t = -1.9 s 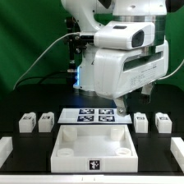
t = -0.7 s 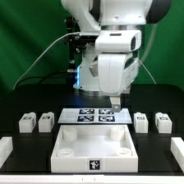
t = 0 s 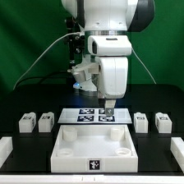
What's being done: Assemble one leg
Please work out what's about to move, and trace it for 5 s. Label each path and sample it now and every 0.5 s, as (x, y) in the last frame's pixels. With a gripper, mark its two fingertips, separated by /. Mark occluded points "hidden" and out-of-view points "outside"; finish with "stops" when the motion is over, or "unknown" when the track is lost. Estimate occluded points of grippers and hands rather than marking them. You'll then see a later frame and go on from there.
white square tabletop: (94, 149) (94, 149) (94, 149) (94, 149) (93, 150) (95, 151) (133, 156) (138, 157) (142, 159) stops
gripper: (108, 114)/(102, 107) (98, 132)/(97, 122) (94, 139)/(94, 128) (94, 136)/(94, 131) (94, 134)/(94, 133) (95, 134)/(95, 133) (125, 140)/(124, 139) (135, 143)/(134, 142) (135, 148)/(133, 138) (136, 150)/(132, 136) (132, 145)/(129, 131)

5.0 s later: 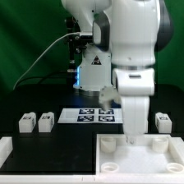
white table leg: (164, 123) (164, 123) (164, 123) (164, 123) (164, 123) (164, 123) (164, 123) (165, 123) (165, 123) (164, 116) (160, 91)
gripper: (132, 145)/(129, 131) (145, 123)/(159, 114) (158, 120)/(182, 114) (159, 115)/outside (154, 115)/(180, 113) (155, 118)/(181, 118) (155, 122)/(181, 122) (156, 124)/(176, 124) (160, 124)/(172, 124) (158, 121)/(169, 121) (154, 86)/(167, 84)

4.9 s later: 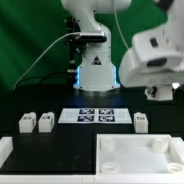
white table leg: (160, 92) (162, 87) (174, 93) (174, 109) (174, 126) (175, 142) (181, 143) (181, 143) (179, 143) (177, 144) (176, 145)
gripper: (154, 94)/(167, 93) (154, 85)/(168, 84) (171, 86)/outside (170, 89)/outside (167, 124)/(182, 121) (167, 135)/(182, 133) (173, 137)/outside (175, 134)/outside (170, 135)/outside stops

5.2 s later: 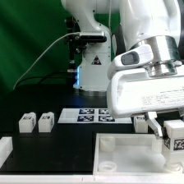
white table leg: (175, 146) (177, 149) stops
gripper: (167, 138)/(182, 135) (168, 144)/outside (169, 145)/outside (160, 148)/outside (159, 148)/outside (157, 128)/outside (160, 137)/outside (164, 150)/outside (173, 148)/outside (169, 147)/outside (163, 144)/(179, 146)

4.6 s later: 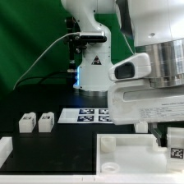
gripper: (167, 147)/outside (163, 144)/(178, 147) (168, 139)/(173, 144) (165, 136)/outside (156, 139)/outside (166, 141)/outside (167, 139)/(182, 144) (169, 136)/(171, 143) (167, 134)/(178, 145) (157, 134)/outside (154, 140)/outside

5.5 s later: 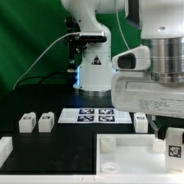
gripper: (165, 139)/(182, 142) (167, 137)/(177, 144) (169, 135)/(172, 144) (165, 133)/outside (156, 141)/outside (168, 143)/outside (169, 141)/(177, 148) (172, 139)/(174, 147) (168, 137)/outside (158, 143)/outside (167, 142)/outside

